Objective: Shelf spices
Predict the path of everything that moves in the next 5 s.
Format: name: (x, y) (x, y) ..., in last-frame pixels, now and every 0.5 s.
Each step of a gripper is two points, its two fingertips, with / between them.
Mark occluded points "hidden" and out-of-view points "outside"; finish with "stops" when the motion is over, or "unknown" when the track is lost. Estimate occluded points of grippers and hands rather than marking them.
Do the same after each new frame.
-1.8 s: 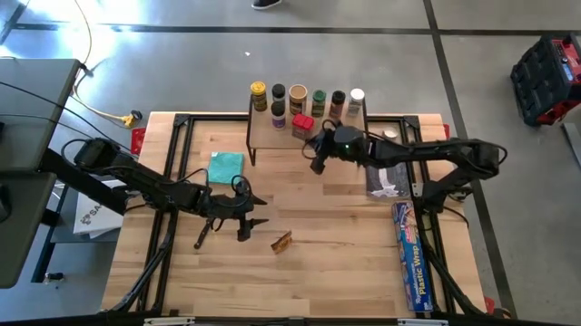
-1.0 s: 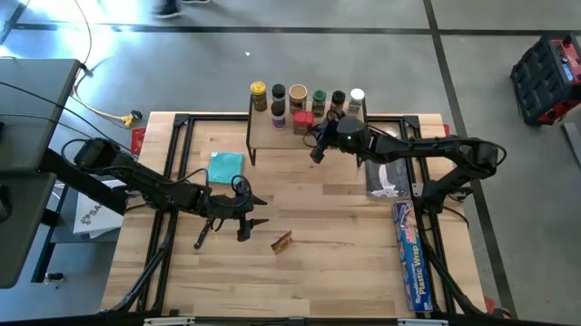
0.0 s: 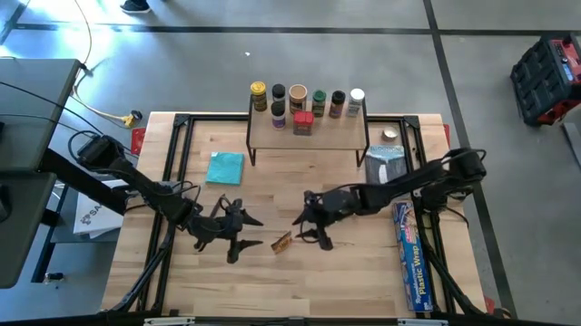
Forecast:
brown spice packet: (281, 242) (281, 240) (280, 238) (279, 236) (304, 172) (321, 140) (332, 131) (341, 123) (344, 120) (348, 117) (348, 116)
robot's right gripper: (295, 236)/(292, 226) (283, 244)/(278, 231) (283, 238)/(281, 234) (283, 232)/(283, 232) (308, 178)/(308, 178) (328, 125)/(328, 125) (340, 117)/(340, 117) (348, 110)/(348, 110) (350, 110)/(350, 110) (354, 112)/(355, 108) (356, 110)/(358, 105)

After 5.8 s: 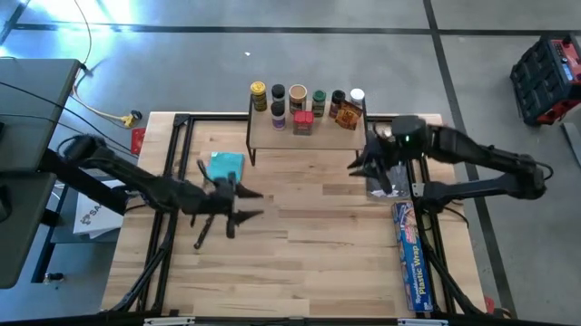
robot's left gripper: (265, 197)/(265, 212) (220, 159)/(221, 169) (197, 149)/(199, 157) (219, 165)/(219, 172) (226, 167)/(226, 169) (229, 169)/(229, 170) (229, 169)/(229, 171) (230, 171)/(230, 173) (231, 173)/(231, 174) (230, 183)/(230, 185) (229, 189)/(229, 191)
robot's right gripper: (349, 173)/(347, 167) (356, 194)/(354, 189) (363, 198)/(360, 192) (363, 201)/(360, 195) (364, 202)/(361, 197) (363, 192)/(362, 186) stops

